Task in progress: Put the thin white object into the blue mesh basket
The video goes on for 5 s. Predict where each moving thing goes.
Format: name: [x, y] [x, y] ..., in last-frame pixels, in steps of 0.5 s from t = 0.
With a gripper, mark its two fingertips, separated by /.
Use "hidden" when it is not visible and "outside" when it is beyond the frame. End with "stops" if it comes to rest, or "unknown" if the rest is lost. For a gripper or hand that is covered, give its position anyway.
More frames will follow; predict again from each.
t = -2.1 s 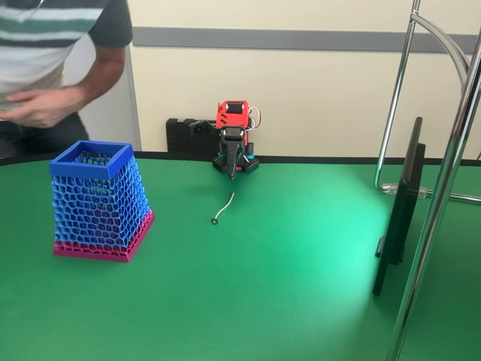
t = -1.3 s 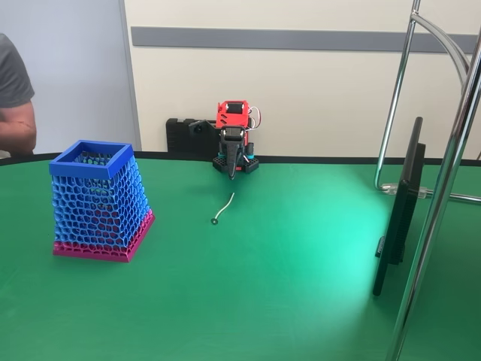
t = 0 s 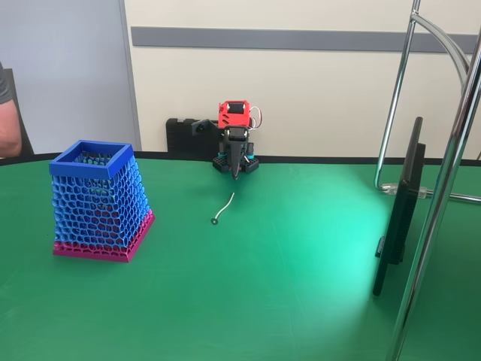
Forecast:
gripper: [234, 181]/[234, 181] [233, 181]/[233, 181] [233, 185]/[233, 185] [218, 196]/[219, 196] [218, 206]/[228, 208] [214, 212]/[224, 214] [212, 217]/[222, 219] [211, 220]/[220, 222] [211, 220]/[216, 221] [209, 222]/[210, 222] [208, 222]/[208, 222]

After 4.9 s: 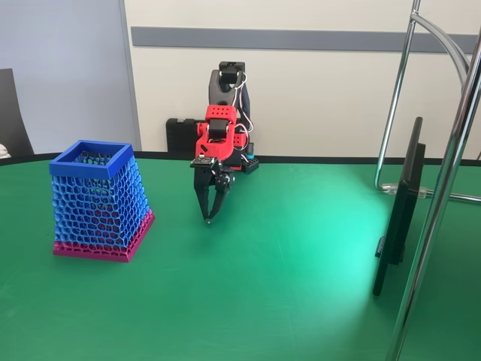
white wick with metal tab: [218, 207] [209, 188] [200, 169] [173, 133] [136, 103] [116, 115] [107, 146] [103, 178] [103, 212] [102, 226] [102, 226]
gripper: [208, 222]/[208, 222] [204, 217]/[204, 217] [190, 188]/[190, 188] [151, 113]/[151, 113] [118, 69]/[118, 69] [79, 67]/[79, 67] [76, 123]/[76, 123] [97, 137]/[100, 138] [114, 129]/[116, 130] [166, 145]/[167, 145] [210, 165]/[210, 165]

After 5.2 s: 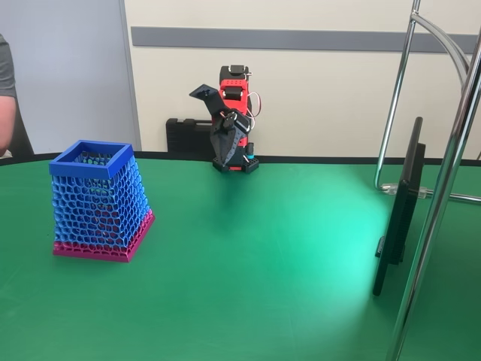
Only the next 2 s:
gripper: [221, 166]/[221, 166] [228, 172]/[228, 172] [229, 175]/[229, 175] [231, 176]/[231, 176] [234, 180]/[234, 180]

